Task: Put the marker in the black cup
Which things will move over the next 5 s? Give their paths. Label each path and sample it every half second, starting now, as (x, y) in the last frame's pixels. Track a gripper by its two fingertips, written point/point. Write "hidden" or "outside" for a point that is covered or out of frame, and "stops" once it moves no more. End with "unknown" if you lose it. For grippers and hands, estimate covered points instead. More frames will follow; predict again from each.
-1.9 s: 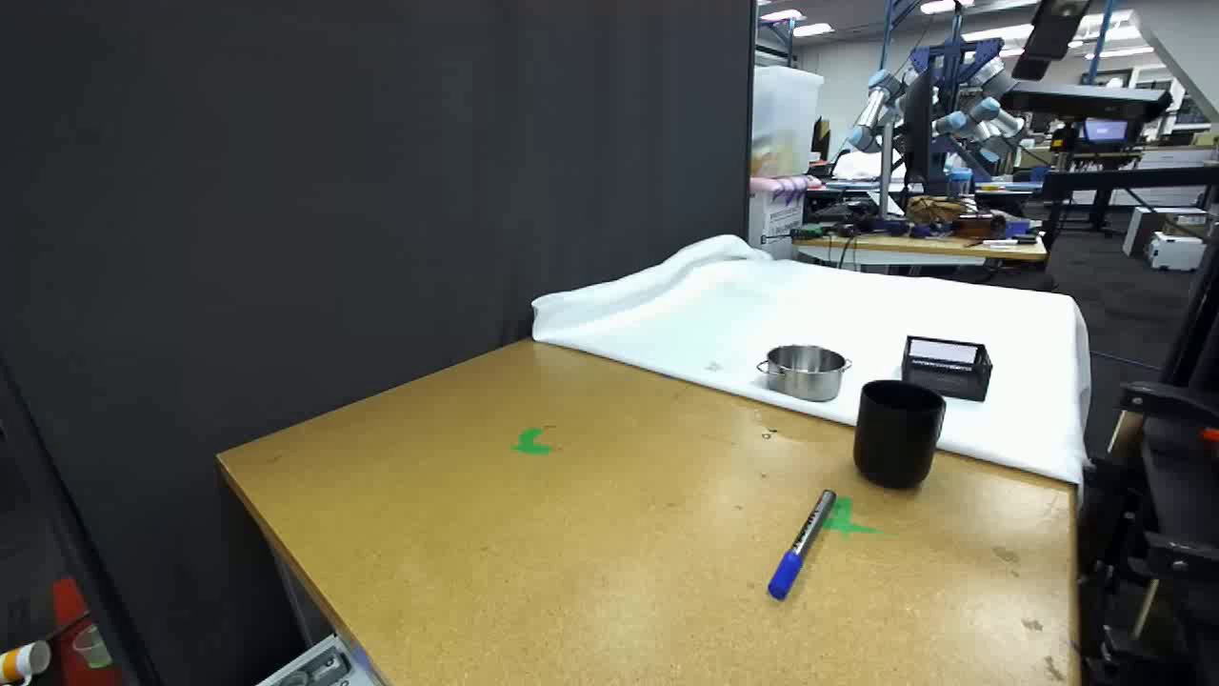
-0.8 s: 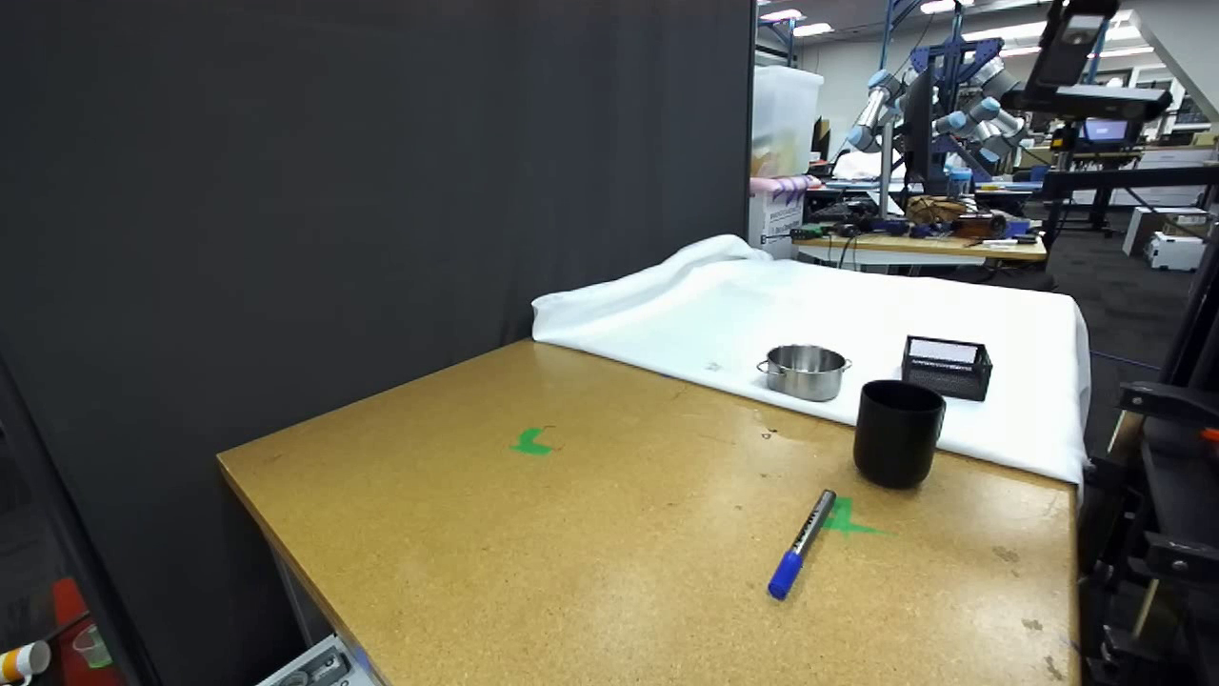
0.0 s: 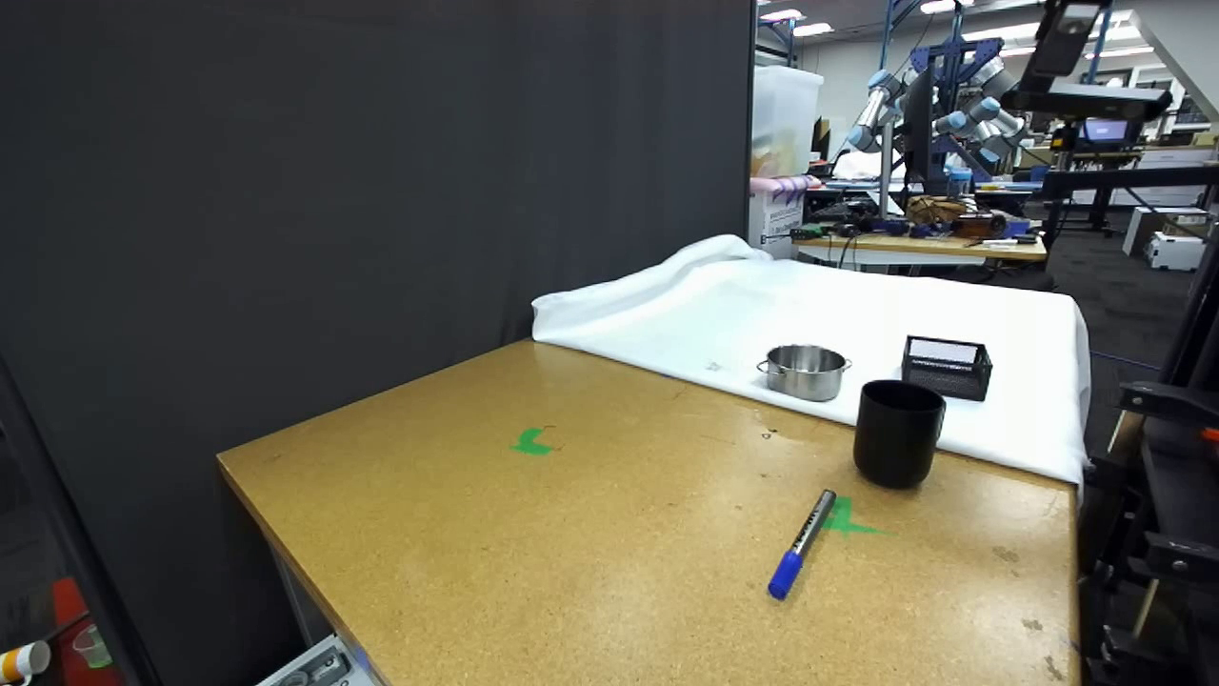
gripper: (1027, 90)/(1048, 75) (1019, 95)/(1093, 80) (981, 179)/(1122, 182) (919, 309)/(1081, 325) (882, 348)/(1030, 367) (898, 394)/(1074, 412) (840, 415)/(994, 426) (752, 415)/(865, 436) (752, 432)/(856, 454) (769, 493)/(871, 515) (759, 506)/(862, 529)

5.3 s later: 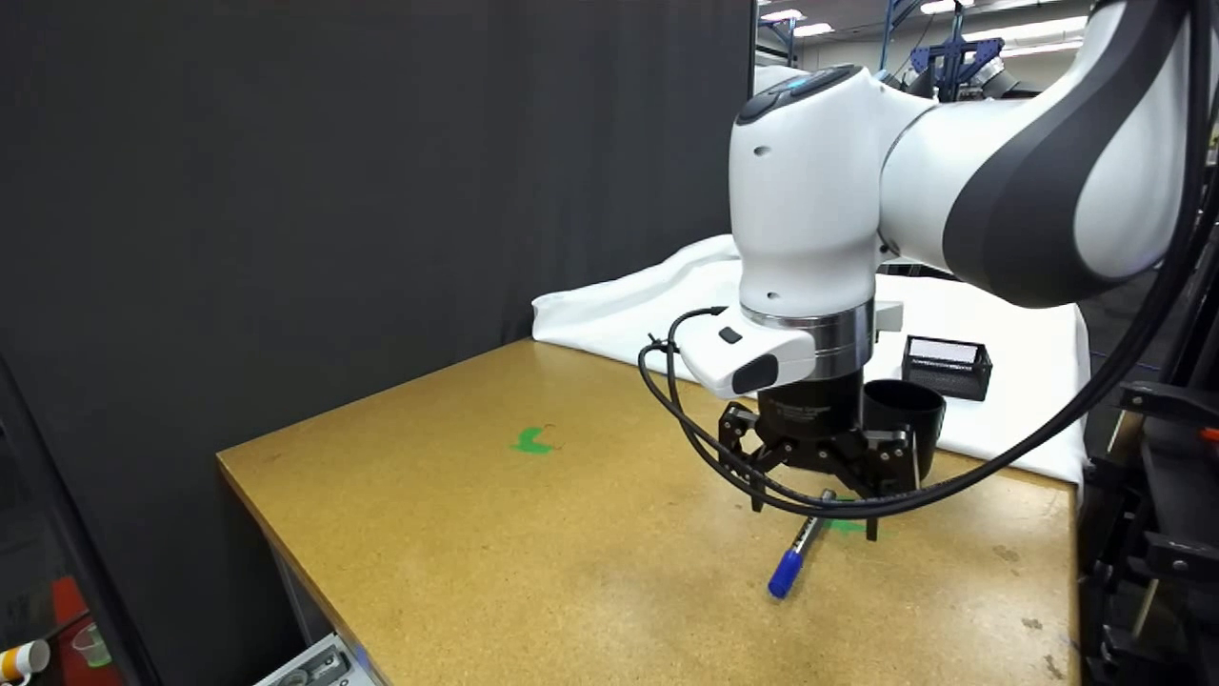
blue-capped marker: (802, 545) (802, 545) (802, 545) (797, 542) (789, 533) (793, 521) (779, 491) (776, 427) (815, 373) (818, 364) (842, 339)
gripper: (759, 506)/(862, 530) (753, 520)/(854, 553) (729, 523)/(819, 563) (735, 527)/(802, 560) (768, 542)/(789, 552) (778, 524)/(793, 531) (754, 505)/(770, 513) (757, 420)/(773, 428) (797, 374)/(813, 379) (801, 358)/(816, 363) (823, 333)/(837, 336)

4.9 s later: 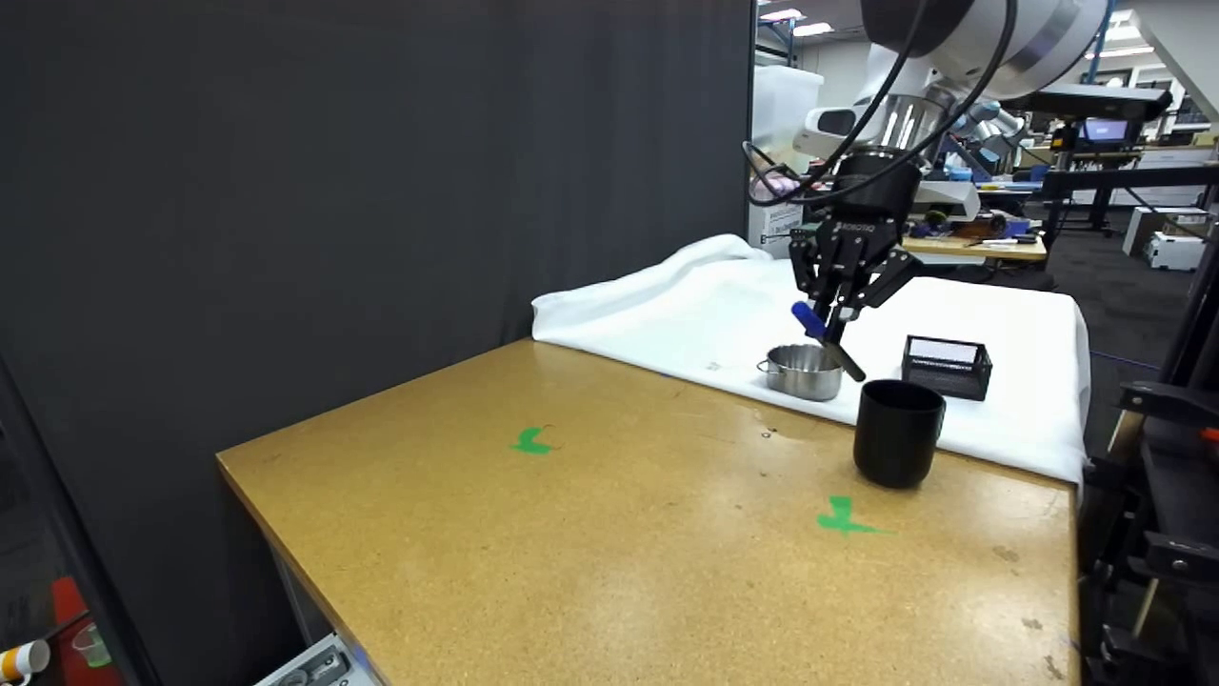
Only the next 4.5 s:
blue-capped marker: (829, 341) (878, 332) (890, 341) (899, 353) (897, 386) (895, 419) stops
gripper: (814, 337)/(828, 341) (863, 327)/(877, 330) (898, 337)/(913, 341) (886, 344)/(902, 348) (884, 386)/(901, 391) (846, 389)/(904, 403) (822, 377)/(898, 401) (873, 402)/(963, 432) (831, 361)/(913, 392) (811, 314)/(893, 344)

